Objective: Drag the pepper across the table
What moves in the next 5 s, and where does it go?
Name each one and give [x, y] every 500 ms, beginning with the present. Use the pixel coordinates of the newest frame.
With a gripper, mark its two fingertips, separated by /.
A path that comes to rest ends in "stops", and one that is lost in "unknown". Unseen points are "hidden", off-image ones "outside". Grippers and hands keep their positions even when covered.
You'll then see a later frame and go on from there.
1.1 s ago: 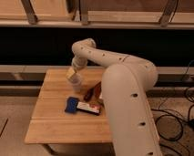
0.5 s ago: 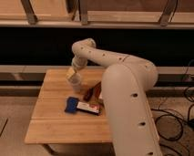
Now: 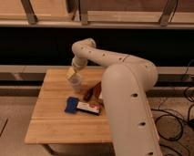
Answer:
robot's right gripper: [68, 79]/[82, 70] [68, 79]/[82, 70] [68, 79]/[82, 70] [73, 76]/[88, 67] [81, 76]/[98, 69] [78, 91]/[94, 87] [71, 98]/[86, 91] [67, 102]/[82, 94] [67, 100]/[82, 92] [70, 98]/[85, 90] [75, 98]/[90, 91]

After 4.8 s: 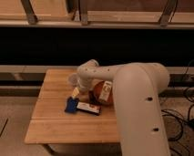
dark red pepper: [92, 95] [92, 95] [90, 95] [89, 95] [89, 95] [91, 91] [91, 82] [88, 76] [86, 72] [86, 72] [86, 74]
brown bowl: [108, 93] [110, 93] [112, 93] [114, 93] [115, 93] [115, 93] [115, 93] hidden hidden hidden hidden
bottle with white label: [105, 91] [109, 90] [110, 90] [112, 90] [113, 90] [113, 90] hidden hidden hidden hidden hidden
robot's right gripper: [73, 98]/[88, 90] [76, 98]/[91, 91] [80, 98]/[96, 92] [82, 97]/[91, 94] [85, 95]/[86, 95] [91, 92]/[92, 92] [89, 83]/[89, 83] [85, 75]/[86, 74] [83, 74]/[84, 71] [82, 78]/[85, 68] [81, 79]/[86, 66]

